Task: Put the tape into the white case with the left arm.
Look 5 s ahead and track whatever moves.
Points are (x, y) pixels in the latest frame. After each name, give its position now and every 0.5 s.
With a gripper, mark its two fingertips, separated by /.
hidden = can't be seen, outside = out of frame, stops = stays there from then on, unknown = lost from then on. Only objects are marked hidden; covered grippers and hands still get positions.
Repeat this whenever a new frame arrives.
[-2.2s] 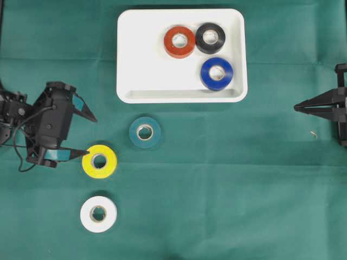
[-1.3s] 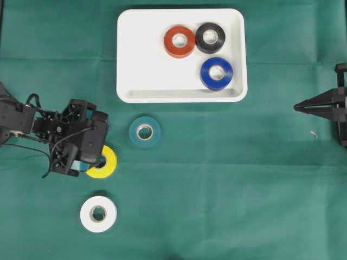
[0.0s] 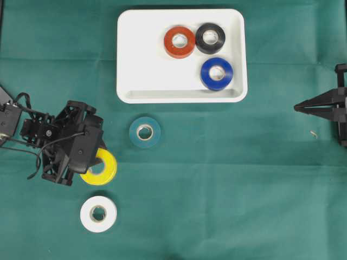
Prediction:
yellow tape roll: (98, 167) (107, 145) (120, 105) (133, 64) (142, 38) (146, 38) (146, 44) stops
robot's left gripper: (104, 151)/(101, 160) (112, 130)/(110, 140) (123, 87)/(122, 96) (138, 42)/(138, 51) (144, 18)/(145, 27) (146, 7)/(147, 33) (139, 7)/(141, 40) (133, 28)/(135, 63) (116, 62)/(116, 99) (96, 87)/(93, 124) (94, 96)/(89, 133)

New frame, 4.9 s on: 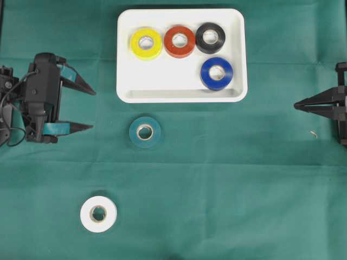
white tape roll: (98, 214) (98, 214) (98, 214) (98, 214) (98, 214) (101, 212) (101, 217) (102, 217) (113, 190) (135, 142) (156, 94)
robot's left gripper: (94, 91)/(90, 128) (96, 130)/(84, 166) (100, 162)/(83, 195) (112, 184)/(94, 215) (116, 186)/(98, 216) (111, 199)/(106, 207) (113, 203)/(108, 212) (107, 207)/(102, 216) (122, 177)/(118, 186) (143, 116)/(141, 126) (160, 76)/(159, 85)

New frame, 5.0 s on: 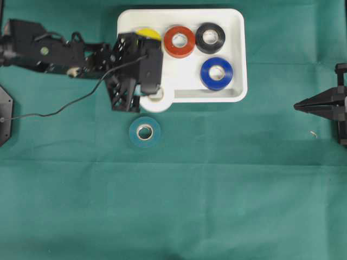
white tape roll: (156, 95) (166, 70) (174, 66) stops
robot's left gripper: (160, 76)/(159, 86) (169, 52)/(169, 61) (177, 48)/(177, 57) (177, 42)/(177, 62) (174, 37)/(173, 67) (154, 61)/(150, 93) (127, 83)/(124, 116) (103, 87)/(99, 120) (95, 86)/(92, 120) (113, 100)/(109, 132) (137, 106)/(132, 135)

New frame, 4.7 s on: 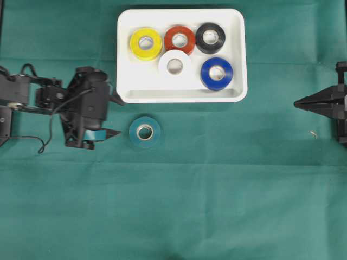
teal tape roll: (145, 132) (145, 132) (145, 132) (145, 133) (145, 133) (145, 133) (144, 136) (142, 137) (144, 109) (144, 91) (145, 74)
robot's left gripper: (123, 103)/(119, 133) (141, 112)/(136, 141) (146, 126)/(139, 154) (148, 128)/(141, 157) (150, 131)/(143, 158) (148, 142)/(146, 150) (147, 143)/(145, 151) (144, 146)/(142, 154) (147, 116)/(145, 125) (145, 79)/(143, 88) (147, 77)/(146, 86)

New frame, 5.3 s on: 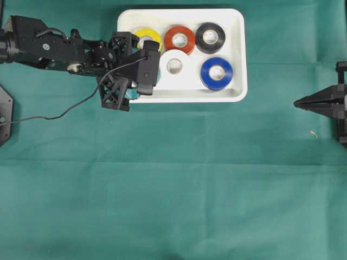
robot's left gripper: (148, 71)/(145, 92) (149, 69)/(144, 100) (146, 103)/(138, 135) (142, 115)/(136, 147) (131, 113)/(125, 145) (117, 108)/(111, 141) (97, 97)/(92, 131) (80, 91)/(75, 126) (59, 83)/(56, 119) (49, 82)/(46, 117) (47, 80)/(45, 115)

